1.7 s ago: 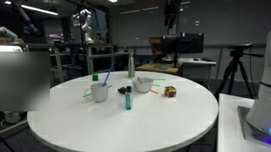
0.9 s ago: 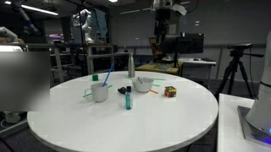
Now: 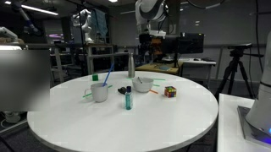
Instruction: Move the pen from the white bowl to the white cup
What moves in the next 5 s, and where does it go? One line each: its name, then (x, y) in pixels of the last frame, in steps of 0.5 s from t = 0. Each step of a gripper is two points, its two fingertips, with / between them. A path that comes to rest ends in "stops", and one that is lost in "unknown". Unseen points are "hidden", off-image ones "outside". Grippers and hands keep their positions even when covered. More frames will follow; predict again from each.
gripper: (151, 60)/(144, 63) (150, 60)/(143, 62) (148, 61)/(140, 63) (148, 61)/(138, 62) (149, 65)/(137, 65) (147, 68)/(135, 68) (148, 71)/(136, 71) (148, 73)/(137, 74) (147, 74)/(136, 75) (147, 76)/(136, 77) (146, 78)/(135, 79)

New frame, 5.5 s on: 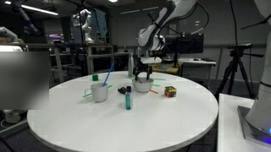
dark marker pen: (141, 83) (141, 83) (141, 83) (143, 83) (143, 83) (140, 80) (137, 75) (138, 71) (134, 69) (130, 69) (127, 68)
gripper: (147, 80)/(137, 81) (147, 81)/(137, 82) (147, 81)/(138, 82) (145, 83)/(140, 84) (143, 84)/(142, 84) (140, 81)/(139, 81) (137, 75)/(136, 75) (138, 71)/(136, 71) (134, 69)/(133, 69) (130, 71)/(128, 71) (126, 69)/(125, 69)

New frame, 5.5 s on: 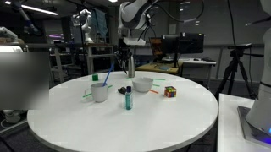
dark marker pen: (124, 68) (118, 68) (115, 68) (112, 71) (109, 74) (106, 77) (103, 74) (99, 72) (96, 70) (97, 71) (97, 72)
gripper: (123, 67)/(122, 67) (117, 67)/(116, 67) (114, 67)/(113, 67) (112, 69)/(110, 69) (110, 73)/(108, 73) (106, 75)/(105, 75) (104, 76)/(103, 76) (100, 71)/(98, 71) (94, 68)/(93, 68) (96, 68)/(94, 69) (97, 69)/(96, 70)

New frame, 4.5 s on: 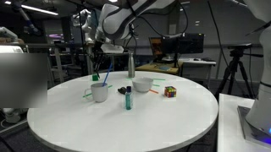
dark marker pen: (97, 71) (97, 72) (97, 73) (97, 75) (97, 76) (97, 78) (97, 80) (97, 81) (102, 82) (102, 85) (99, 88)
gripper: (96, 69)/(95, 69) (97, 69)/(96, 70) (97, 71)/(96, 71) (96, 72)/(95, 72) (96, 70)/(95, 70) (96, 74)/(95, 74) (96, 76)/(95, 76) (94, 74)/(92, 74) (101, 76)/(100, 77) (103, 76)/(101, 77) (106, 75)/(98, 77)

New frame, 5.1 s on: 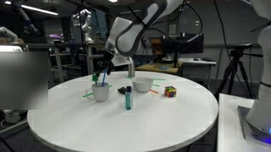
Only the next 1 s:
gripper: (107, 74)/(98, 77) (110, 70)/(99, 72) (118, 61)/(107, 62)

